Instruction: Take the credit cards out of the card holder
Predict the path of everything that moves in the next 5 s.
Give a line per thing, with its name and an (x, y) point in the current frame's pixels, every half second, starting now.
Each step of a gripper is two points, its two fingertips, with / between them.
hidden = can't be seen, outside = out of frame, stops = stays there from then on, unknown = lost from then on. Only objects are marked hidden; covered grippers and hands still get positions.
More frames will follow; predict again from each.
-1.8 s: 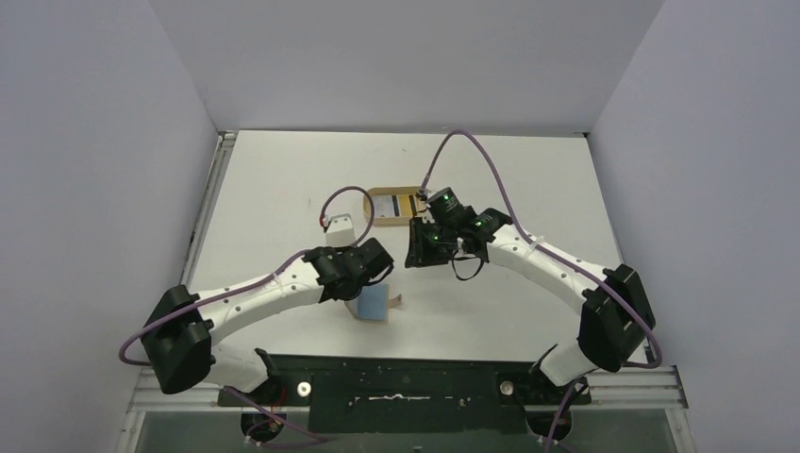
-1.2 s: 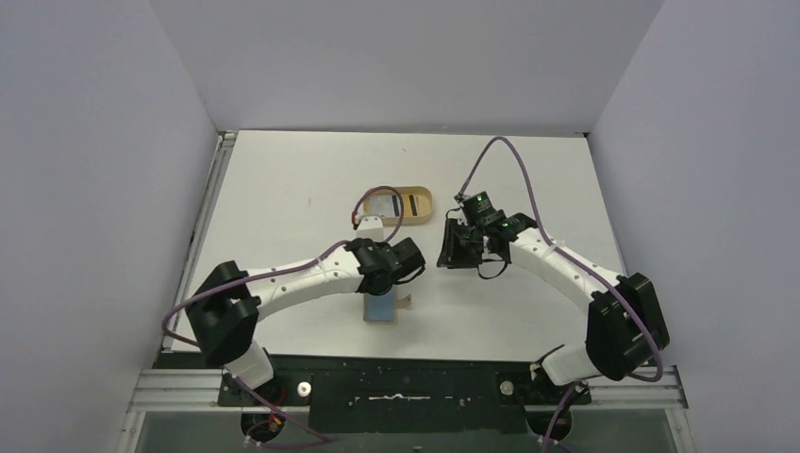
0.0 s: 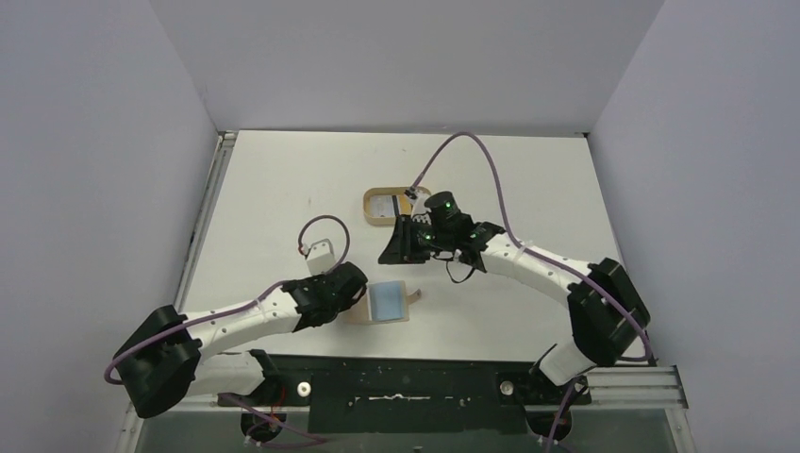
gold credit card: hidden hidden hidden hidden hidden hidden (376, 302) (378, 298) (387, 286) (394, 247) (402, 206)
robot's left gripper: (345, 295)/(345, 295) (344, 298)/(344, 298) (344, 298)/(344, 298) (344, 298)/(344, 298) (344, 297)/(344, 297) (344, 297)/(344, 297) (346, 298)/(346, 298) (348, 298)/(348, 298) (348, 298)/(348, 298) (347, 298)/(347, 298) (333, 295)/(358, 285)
robot's right gripper: (380, 260)/(385, 261) (365, 288)/(370, 289) (364, 301)/(370, 302) (358, 301)/(364, 303) (360, 302)/(363, 303) (362, 302)/(363, 302) (368, 301)/(368, 301) (379, 300)/(379, 300) (396, 289)/(396, 289) (402, 249)/(402, 249) (408, 207)/(408, 207)

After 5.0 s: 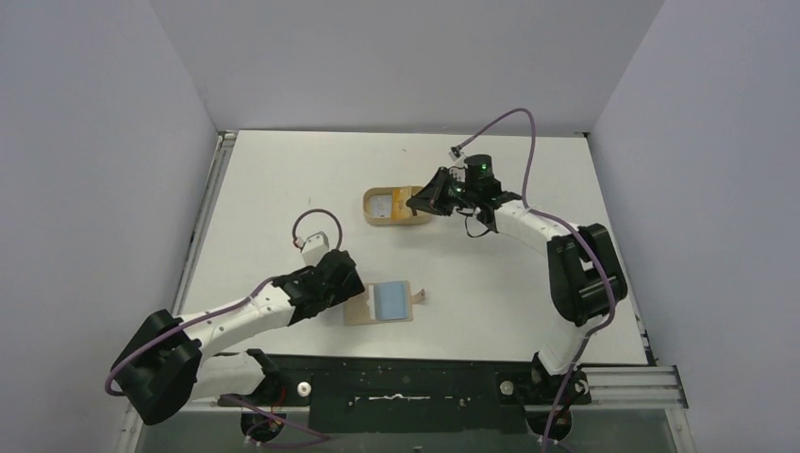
gold credit card: (402, 204) (402, 187) (406, 203) stops
robot's left gripper: (333, 294)/(358, 284) (325, 273)/(352, 268) (324, 258)/(349, 257) (322, 260)/(346, 259) (320, 260)/(344, 258) (319, 262)/(343, 260) (317, 262)/(342, 260) (312, 246)/(342, 244) (299, 240)/(332, 239) (295, 236)/(328, 234) (295, 234)/(328, 233)
robot's right gripper: (408, 203)/(408, 203) (409, 188)/(409, 188) (413, 203)/(413, 203) (418, 197)/(418, 197) (417, 200)/(420, 202) (421, 195)/(425, 197) (433, 176)/(442, 179) (439, 193)/(468, 194) (460, 219)/(492, 217) (470, 219)/(503, 218) (472, 219)/(507, 217)

